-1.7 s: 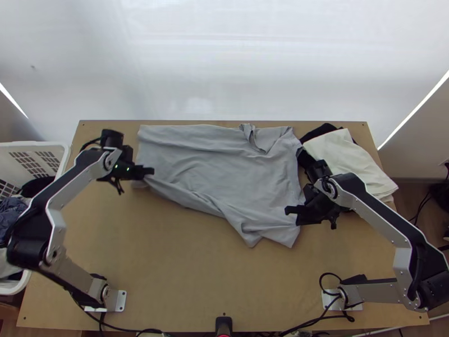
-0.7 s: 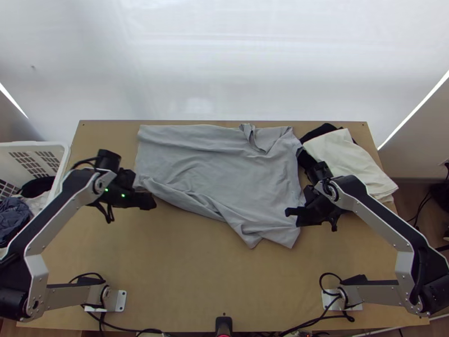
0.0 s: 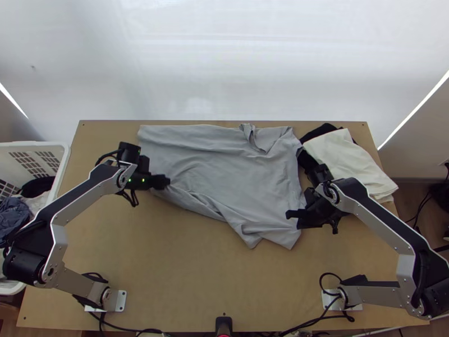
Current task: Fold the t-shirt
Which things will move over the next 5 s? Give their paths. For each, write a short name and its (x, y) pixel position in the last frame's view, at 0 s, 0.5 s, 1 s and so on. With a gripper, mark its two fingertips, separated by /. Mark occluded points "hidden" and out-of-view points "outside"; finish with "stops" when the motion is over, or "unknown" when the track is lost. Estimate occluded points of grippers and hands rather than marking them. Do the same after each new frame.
gray t-shirt: (229, 176) (229, 176) (229, 175) (229, 175) (229, 175) (229, 175) (230, 175) (230, 175) (225, 177) (216, 180) (214, 185)
robot's left gripper: (156, 184)/(166, 184) (159, 162)/(159, 162) (145, 162)/(166, 158) (145, 174)/(158, 170) (151, 173)/(161, 169) (149, 174)/(160, 170) (151, 174)/(162, 171) (154, 173)/(164, 169) (151, 166)/(152, 166) (124, 174)/(124, 174) (134, 191)/(136, 191)
robot's right gripper: (297, 228)/(298, 228) (298, 228)/(298, 228) (298, 228)/(298, 228) (298, 228)/(298, 228) (298, 228)/(299, 228) (299, 227)/(299, 227) (299, 227)/(299, 228) (299, 229)/(300, 229) (300, 230)/(300, 230) (302, 222)/(303, 222) (304, 220)/(304, 220)

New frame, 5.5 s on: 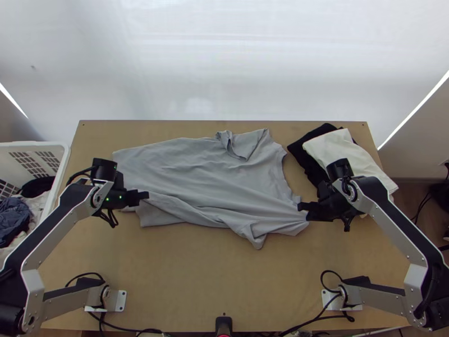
gray t-shirt: (215, 185) (215, 185) (215, 185) (203, 166) (193, 158) (215, 237) (222, 263) (216, 232) (217, 221) (216, 214) (216, 208)
robot's left gripper: (133, 202)/(139, 201) (132, 199)/(139, 198) (133, 197)/(138, 196) (109, 153)/(109, 153) (7, 108)/(7, 108) outside outside (77, 158)/(77, 158) (115, 146)/(115, 146) (120, 139)/(120, 139) (117, 144)/(117, 144)
robot's right gripper: (307, 219)/(307, 219) (308, 218)/(308, 218) (308, 217)/(308, 217) (309, 197)/(309, 197) (352, 117)/(353, 117) outside outside (336, 144)/(337, 144) (287, 131)/(288, 131) (280, 121)/(281, 121) (282, 122)/(283, 123)

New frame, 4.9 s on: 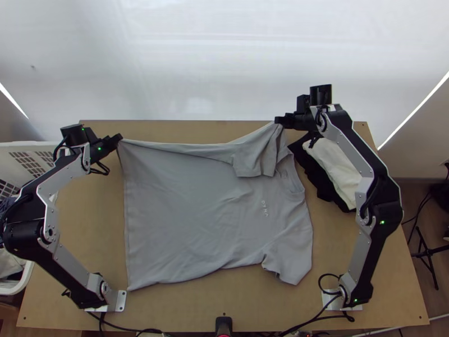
gray t-shirt: (215, 207) (217, 211) (218, 217) stops
robot's left gripper: (117, 142)/(117, 142) (120, 162)/(120, 162) (121, 178)/(121, 178) (125, 190)/(125, 190) (115, 202)/(134, 195) (114, 209)/(133, 202) (115, 211)/(134, 204) (114, 226)/(136, 223) (110, 254)/(133, 259) (114, 265)/(131, 282) (117, 270)/(125, 295)
robot's right gripper: (281, 120)/(281, 120) (291, 143)/(292, 143) (297, 161)/(297, 161) (298, 177)/(300, 177) (297, 203)/(319, 205) (311, 235)/(323, 236) (306, 231)/(315, 232) (307, 235)/(311, 235) (308, 236)/(308, 236) stops

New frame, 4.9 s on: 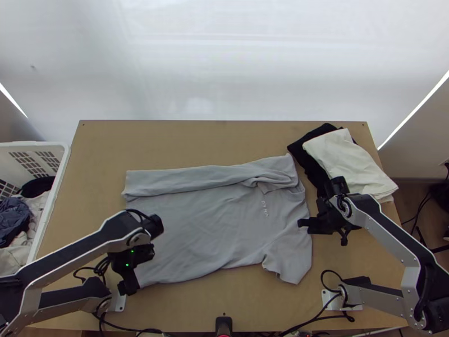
gray t-shirt: (219, 219) (219, 219) (220, 219) (221, 218) (225, 214) (225, 211) (223, 206) (218, 201) (213, 197) (209, 194) (207, 192)
robot's left gripper: (116, 269)/(124, 293) (126, 272)/(131, 297) (131, 282)/(132, 290) (141, 284)/(141, 284) (145, 252)/(145, 252) (130, 256)/(130, 256) (121, 256)/(121, 256) (118, 232)/(118, 232) (119, 206)/(119, 206) (118, 194)/(118, 194) (119, 188)/(119, 188)
robot's right gripper: (308, 232)/(308, 232) (309, 230)/(309, 230) (310, 228)/(310, 228) (313, 223)/(313, 223) (314, 216)/(314, 216) (314, 216)/(314, 216) (316, 207)/(316, 207) (310, 193)/(310, 193) (300, 177)/(300, 177) (290, 163)/(291, 163) (283, 155)/(283, 155)

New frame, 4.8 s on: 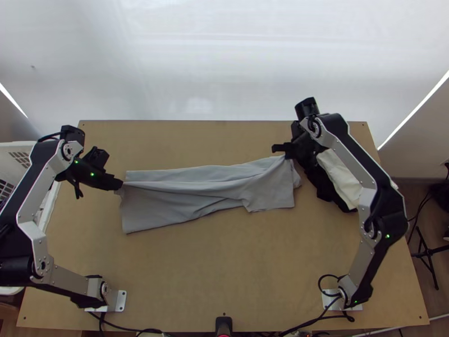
gray t-shirt: (207, 192) (206, 191) (206, 191) (206, 191) (206, 191) (206, 191) (206, 191) (207, 191) (211, 187) (186, 189) (166, 190)
robot's left gripper: (118, 190)/(118, 190) (120, 187)/(121, 187) (120, 189)/(122, 190) (113, 183)/(126, 184) (106, 178)/(122, 176) (110, 194)/(123, 186) (112, 202)/(125, 195) (129, 211)/(142, 206) (150, 199)/(162, 195) (130, 194)/(131, 194) (85, 193)/(85, 192)
robot's right gripper: (286, 158)/(286, 158) (282, 154)/(282, 154) (285, 156)/(285, 156) (282, 154)/(290, 154) (247, 151)/(263, 149) (212, 180)/(227, 176) (214, 184)/(228, 181) (216, 185)/(230, 182) (221, 178)/(235, 175) (239, 163)/(253, 163) (262, 160)/(277, 161)

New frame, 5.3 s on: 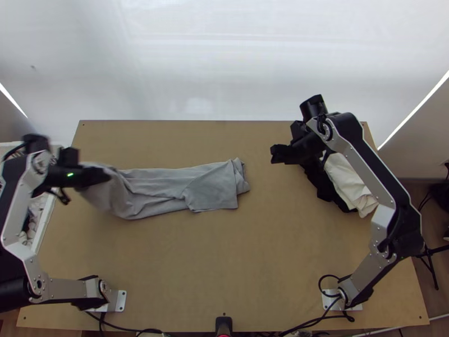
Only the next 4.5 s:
gray t-shirt: (166, 189) (182, 187) (198, 184) (201, 184) (201, 184) (201, 184) (204, 181) (216, 169) (229, 156) (277, 135)
robot's left gripper: (110, 180)/(110, 180) (175, 175)/(175, 175) (210, 174)/(216, 176) (222, 155)/(242, 160) (179, 143)/(199, 143) (161, 142)/(180, 141) (157, 136)/(177, 135) (154, 132)/(174, 130) (148, 128)/(167, 126) (146, 131)/(165, 128)
robot's right gripper: (270, 162)/(285, 163) (276, 165)/(291, 167) (278, 166)/(294, 168) (263, 174)/(286, 175) (232, 174)/(255, 172) (228, 175)/(250, 176) (229, 179)/(247, 183) (215, 186)/(231, 188) (226, 170)/(228, 170) (280, 116)/(283, 117)

